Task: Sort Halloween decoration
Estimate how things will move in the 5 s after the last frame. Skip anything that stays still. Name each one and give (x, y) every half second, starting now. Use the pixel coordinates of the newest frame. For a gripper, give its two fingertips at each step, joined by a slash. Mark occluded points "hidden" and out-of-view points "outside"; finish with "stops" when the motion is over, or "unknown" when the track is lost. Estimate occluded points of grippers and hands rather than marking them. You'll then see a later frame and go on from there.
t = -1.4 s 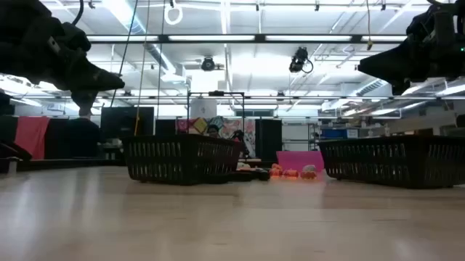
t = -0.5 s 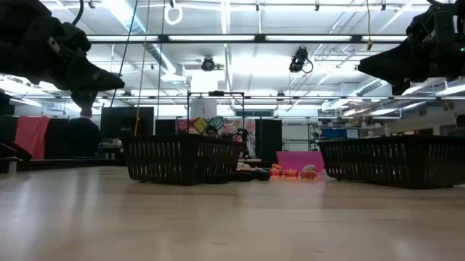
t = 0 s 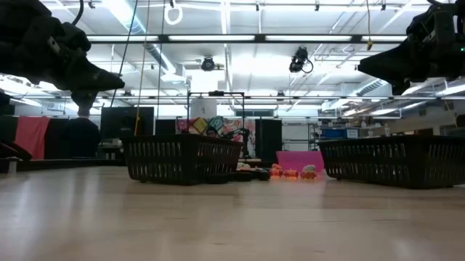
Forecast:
robot's left gripper: (121, 83)/(121, 83) (121, 83)/(121, 83) (121, 83)/(121, 83) (121, 83)/(121, 83) (121, 83)/(121, 83) (125, 70)/(125, 70) (128, 63)/(128, 63) (133, 45)/(133, 45) (152, 53)/(152, 53) (165, 64)/(167, 59) (163, 76)/(166, 70)
robot's right gripper: (359, 65)/(357, 69) (359, 65)/(357, 69) (359, 65)/(357, 69) (359, 65)/(357, 69) (359, 64)/(357, 69) (359, 57)/(357, 62) (367, 18)/(364, 25) (352, 44)/(352, 49) (316, 58)/(317, 61) (288, 73)/(290, 75) (260, 93)/(262, 93)

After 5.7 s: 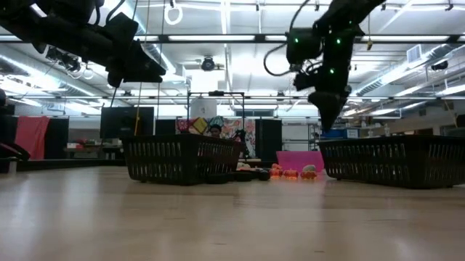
robot's right gripper: (326, 132)/(329, 128) (346, 152)/(351, 148) (351, 166)/(354, 162) (352, 172)/(354, 169) (352, 167)/(354, 166) (342, 149)/(344, 148) (306, 137)/(309, 136) (299, 158)/(301, 158) (294, 149)/(298, 148) (257, 128)/(262, 129) (234, 152)/(239, 152)

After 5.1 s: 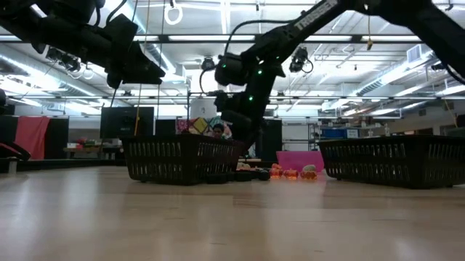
small beige skull: (243, 167) (243, 167) (245, 167) (249, 155) (268, 133) hidden hidden hidden hidden hidden hidden
robot's right gripper: (233, 156)/(238, 155) (238, 168)/(243, 166) (241, 168)/(243, 167) (243, 155)/(245, 155) (268, 130)/(270, 130) (297, 145)/(299, 143) (299, 149)/(303, 147) (289, 128)/(293, 128) (308, 164)/(310, 163) (315, 176)/(315, 175) (315, 177)/(315, 176)

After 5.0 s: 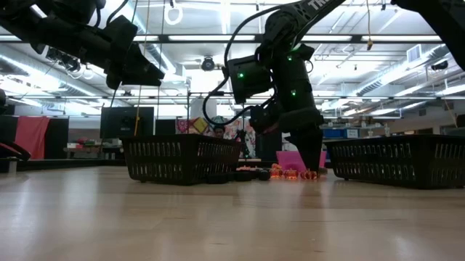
small beige skull: (318, 171) (307, 160) (288, 141) hidden hidden hidden hidden hidden hidden hidden hidden
robot's right gripper: (315, 177)/(315, 176) (306, 160)/(306, 159) (285, 143)/(286, 140) (290, 148)/(293, 145) (251, 143)/(255, 140) (218, 134)/(224, 135) (212, 159)/(218, 158) (215, 170)/(220, 169) (219, 170)/(221, 169) (238, 163)/(240, 161) (280, 140)/(281, 137)

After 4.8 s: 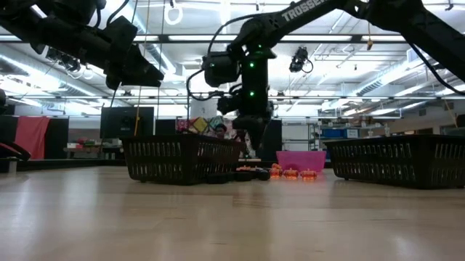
robot's left gripper: (160, 83)/(164, 78) (160, 83)/(164, 78) (160, 83)/(164, 78) (160, 83)/(164, 78) (160, 84)/(163, 79) (159, 85)/(163, 81) (153, 102)/(154, 99) (159, 134)/(160, 135) (175, 143)/(176, 145) (187, 162)/(188, 165) (187, 175)/(188, 177)
robot's right gripper: (258, 147)/(260, 144) (303, 149)/(304, 145) (270, 138)/(274, 133) (193, 138)/(200, 138) (182, 154)/(192, 154) (185, 160)/(193, 161) (188, 139)/(195, 140) (218, 95)/(223, 93) (231, 94)/(235, 90) (245, 91)/(250, 91) (258, 88)/(263, 89)

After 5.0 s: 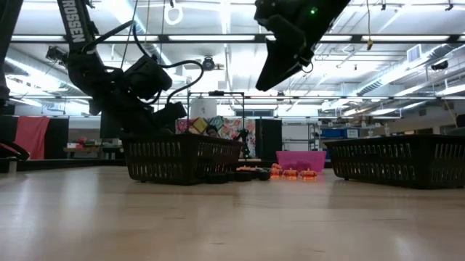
robot's left gripper: (187, 175)/(188, 177) (185, 167)/(186, 168) (190, 150)/(190, 150) (173, 154)/(174, 158) (176, 166)/(177, 170) (180, 170)/(180, 174) (181, 171)/(181, 172) (211, 141)/(211, 142) (263, 119)/(265, 119) (295, 125)/(299, 124) (290, 112)/(299, 113)
robot's right gripper: (258, 88)/(263, 89) (252, 83)/(257, 84) (251, 82)/(256, 83) (249, 82)/(254, 83) (248, 80)/(252, 82) (247, 80)/(252, 82) (252, 84)/(256, 85) (271, 97)/(273, 96) (311, 98)/(314, 95) (313, 71)/(316, 72) (314, 71)/(318, 72)

